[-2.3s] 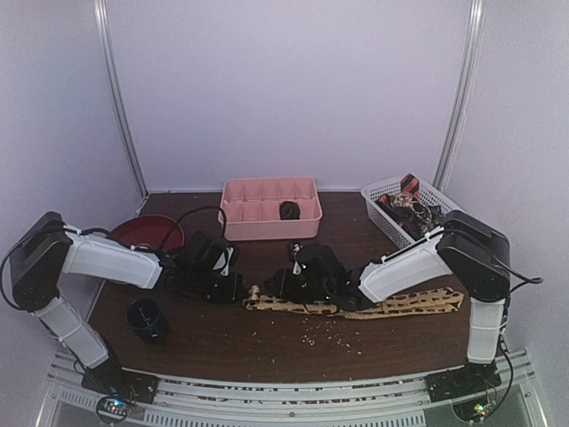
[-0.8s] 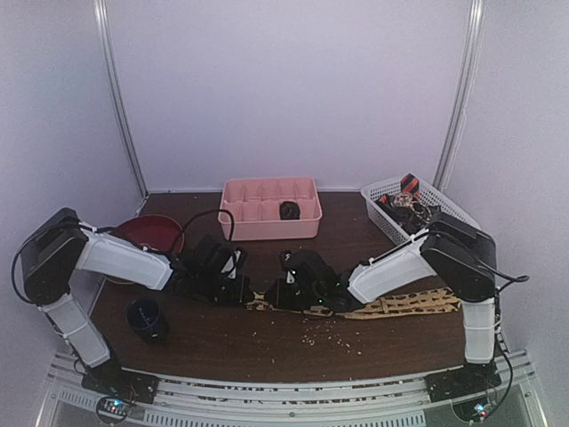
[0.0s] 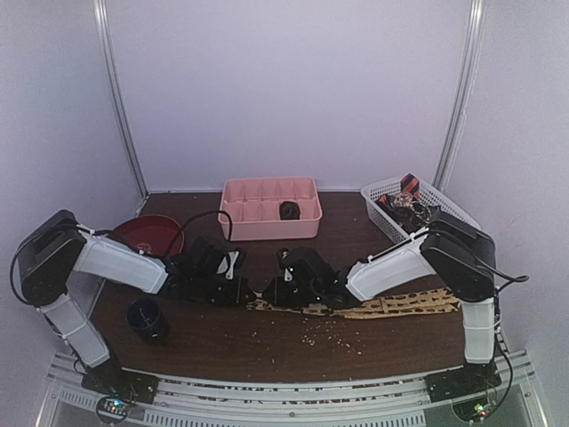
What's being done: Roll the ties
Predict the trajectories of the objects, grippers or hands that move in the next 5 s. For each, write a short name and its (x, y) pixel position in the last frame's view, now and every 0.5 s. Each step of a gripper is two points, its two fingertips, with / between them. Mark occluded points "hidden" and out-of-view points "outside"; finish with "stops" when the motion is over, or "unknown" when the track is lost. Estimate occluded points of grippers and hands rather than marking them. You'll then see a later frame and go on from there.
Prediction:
left gripper: (256, 299)/(256, 295) (257, 301)/(257, 297) (257, 301)/(257, 297) (257, 301)/(257, 297) (257, 301)/(257, 297) (254, 300)/(254, 296) (240, 297)/(240, 293) (245, 299)/(245, 296) (248, 299)/(248, 296) stops

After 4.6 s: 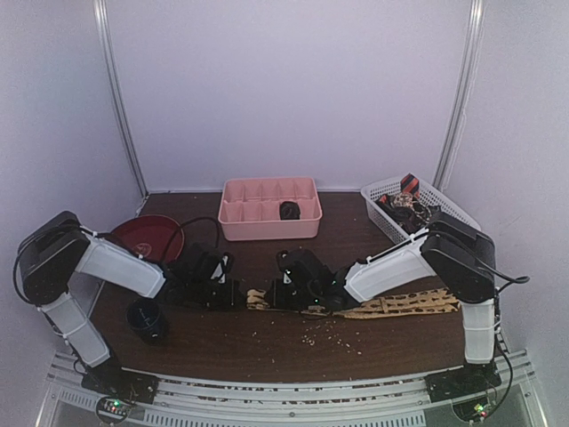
left gripper: (247, 302)/(247, 298) (252, 299)/(252, 295) (261, 298)/(261, 294) (270, 296)/(270, 293) (275, 297)/(275, 294) (274, 299)/(279, 294) (265, 300)/(279, 293) (274, 318)/(283, 293) (273, 313)/(282, 290) stops
right gripper: (263, 300)/(263, 296) (264, 299)/(264, 295) (273, 298)/(273, 295) (282, 298)/(282, 295) stops

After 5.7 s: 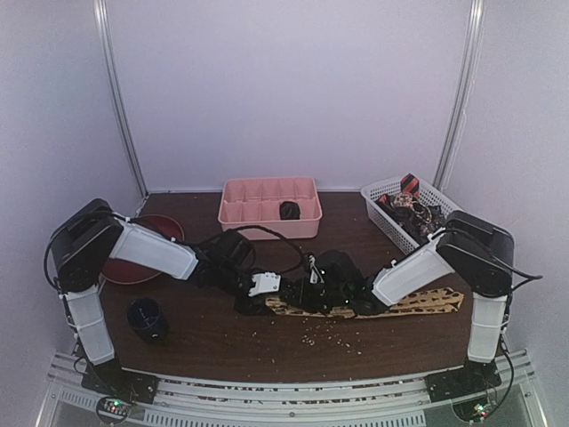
left gripper: (273, 313)/(284, 292) (271, 313)/(284, 292) (262, 297)/(276, 279) (240, 257)/(253, 247) (243, 251)/(244, 248) (274, 300)/(274, 296) (276, 304)/(276, 300) (277, 306)/(277, 302) (271, 302)/(271, 299) (262, 305)/(262, 301) (267, 307)/(267, 302)

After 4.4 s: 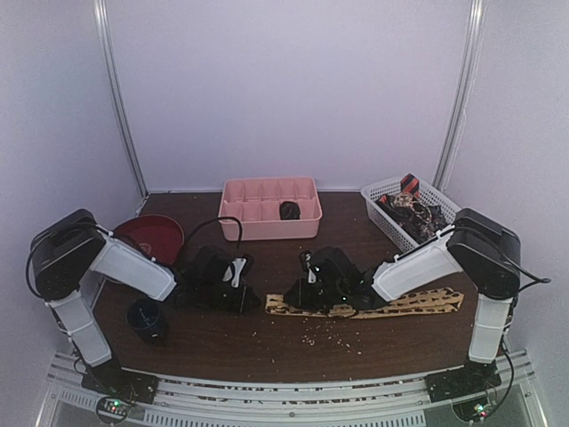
left gripper: (261, 305)/(261, 301) (267, 307)/(267, 302) (270, 306)/(270, 302) (276, 305)/(276, 301) (282, 304)/(282, 300) (288, 304)/(288, 301) (294, 304)/(294, 301) (296, 305)/(296, 302) (289, 304)/(289, 300) (274, 303)/(274, 300) (271, 311)/(271, 307)
right gripper: (283, 300)/(283, 296) (284, 301)/(284, 297) (286, 302)/(286, 298) (291, 304)/(291, 300) (295, 305)/(295, 302) (305, 298)/(305, 295) (303, 293)/(303, 290) (302, 299)/(302, 296) (305, 303)/(305, 299) (299, 305)/(299, 302) (293, 309)/(293, 305)

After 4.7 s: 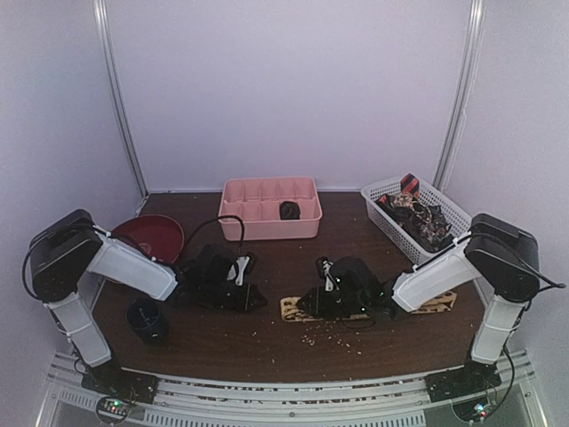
left gripper: (267, 303)/(267, 300) (275, 317)/(275, 312) (277, 318)/(277, 313) (281, 324)/(281, 319) (284, 320)/(284, 316) (291, 317)/(291, 312) (300, 313)/(300, 309) (308, 312)/(308, 308) (310, 313)/(310, 309) (304, 312)/(304, 307) (297, 311)/(297, 306)
right gripper: (296, 306)/(296, 302) (290, 310)/(290, 307) (293, 311)/(293, 308) (295, 312)/(295, 309) (301, 311)/(301, 308) (307, 312)/(307, 309) (313, 312)/(313, 309) (319, 312)/(319, 309) (324, 311)/(324, 308) (317, 312)/(317, 308) (310, 312)/(310, 309)

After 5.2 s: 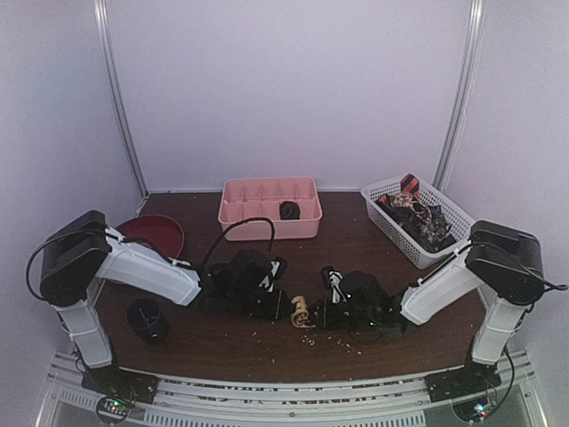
left gripper: (295, 310)/(295, 306) (301, 309)/(301, 305) (308, 309)/(308, 305) (315, 309)/(315, 305) (310, 310)/(319, 304) (306, 320)/(320, 303) (308, 326)/(322, 301) (309, 324)/(327, 298) (308, 326)/(323, 301) (296, 325)/(312, 303) (265, 317)/(278, 308)
right gripper: (308, 312)/(308, 309) (314, 312)/(314, 308) (318, 303)/(318, 300) (318, 304)/(318, 300) (317, 309)/(317, 305) (317, 309)/(317, 306) (316, 310)/(316, 306) (316, 310)/(316, 306) (316, 312)/(316, 309) (313, 313)/(313, 310) (302, 317)/(302, 313)

